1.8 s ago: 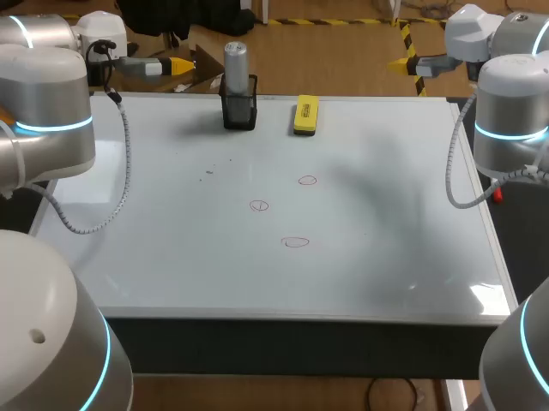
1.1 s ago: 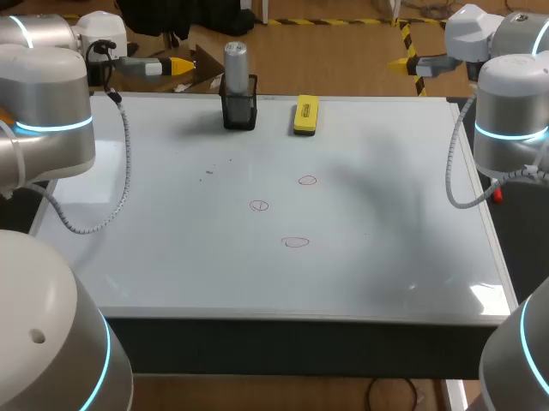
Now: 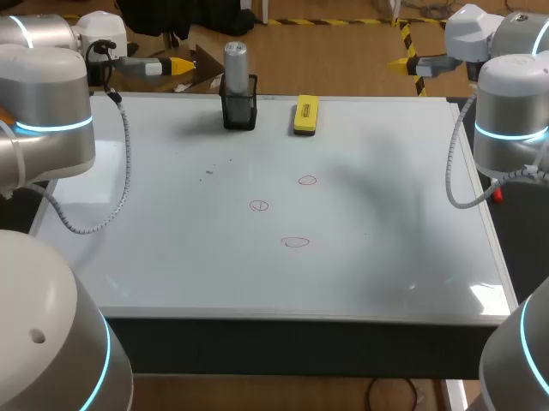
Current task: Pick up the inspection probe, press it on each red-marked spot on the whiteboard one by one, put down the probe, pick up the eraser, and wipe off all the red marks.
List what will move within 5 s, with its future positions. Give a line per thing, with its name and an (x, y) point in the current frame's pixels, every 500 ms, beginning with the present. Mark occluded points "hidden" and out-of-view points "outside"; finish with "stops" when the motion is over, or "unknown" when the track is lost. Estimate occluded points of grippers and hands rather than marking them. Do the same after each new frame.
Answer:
robot's left gripper: (162, 54) (162, 54) (162, 54) (178, 55) (196, 59) (222, 61) (238, 69) (244, 69) (242, 70) (238, 70) (241, 66)

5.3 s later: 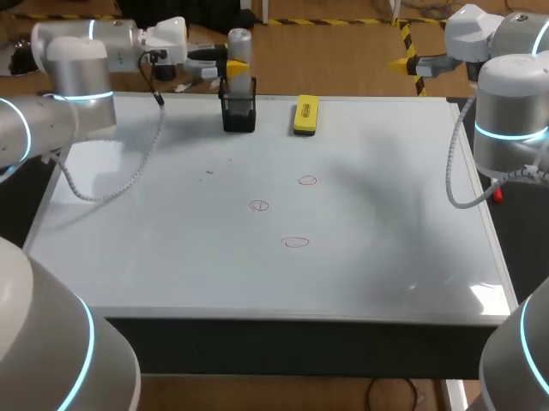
silver cylindrical probe: (239, 73) (236, 57) (232, 39) (217, 41) (193, 62) (177, 78) (165, 89) (160, 91) stops
robot's left gripper: (242, 57) (240, 41) (234, 25) (218, 26) (193, 46) (175, 65) (163, 74) stops
robot's right gripper: (416, 46) (416, 46) (416, 46) (416, 46) (416, 46) (416, 46) (416, 46) (416, 46) (414, 46) (376, 39) (349, 41)

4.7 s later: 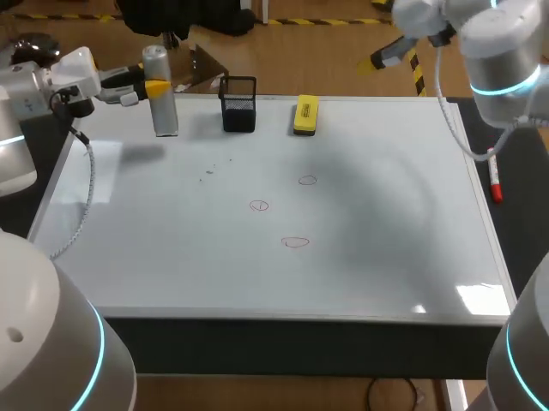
yellow whiteboard eraser: (306, 115) (306, 115) (306, 115) (306, 115) (306, 115) (306, 115) (306, 115) (306, 115) (306, 115) (308, 115) (318, 113)
robot's right gripper: (363, 38) (341, 48) (332, 70) (325, 78) (315, 82) (315, 71) (310, 83) (303, 101) (310, 112) (311, 116) (316, 113)

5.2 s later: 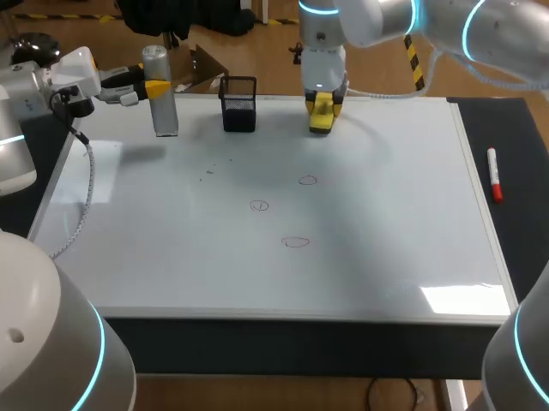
silver cylindrical probe: (160, 91) (160, 91) (160, 91) (160, 91) (160, 91) (177, 99) (219, 120) (255, 154) (260, 169) (258, 167) (257, 165)
yellow whiteboard eraser: (323, 112) (348, 110) (384, 119) (409, 129) (414, 134) stops
robot's left gripper: (160, 75) (160, 75) (160, 75) (160, 75) (160, 75) (167, 75) (218, 104) (256, 139) (262, 154) stops
robot's right gripper: (325, 111) (351, 109) (390, 116) (416, 129) (422, 133) stops

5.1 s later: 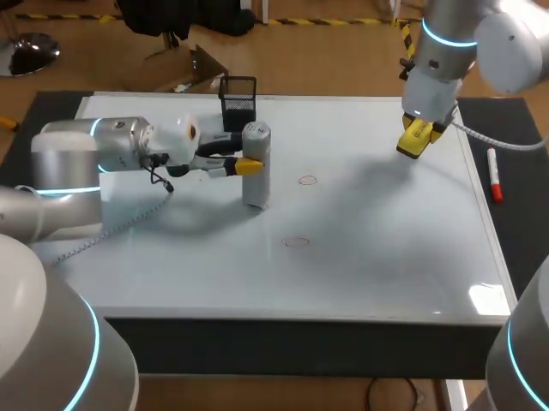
silver cylindrical probe: (256, 164) (237, 136) (206, 112) (179, 104) (170, 101) stops
yellow whiteboard eraser: (417, 137) (417, 137) (417, 137) (417, 137) (417, 137) (408, 138) (369, 146) (318, 163) (269, 182) (243, 195) (243, 205)
robot's left gripper: (258, 150) (244, 122) (204, 96) (172, 86) (166, 85) stops
robot's right gripper: (422, 133) (422, 133) (422, 133) (422, 133) (422, 133) (419, 133) (372, 138) (313, 159) (268, 178) (237, 191) (241, 202)

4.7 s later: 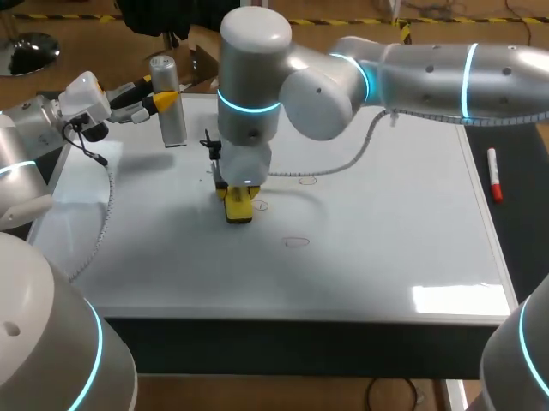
silver cylindrical probe: (169, 101) (169, 101) (169, 101) (169, 101) (169, 101) (169, 101) (169, 101) (169, 101) (174, 103) (202, 110) (229, 118)
yellow whiteboard eraser: (238, 201) (245, 208) (261, 207) (269, 202) (281, 192) (312, 160) (363, 134) (401, 121) (406, 116) stops
robot's left gripper: (166, 85) (166, 85) (166, 85) (166, 85) (166, 85) (166, 85) (166, 85) (166, 85) (166, 85) (167, 84) (212, 102)
robot's right gripper: (237, 195) (245, 205) (261, 205) (277, 205) (277, 186) (309, 155) (363, 129) (405, 118) (408, 114) stops

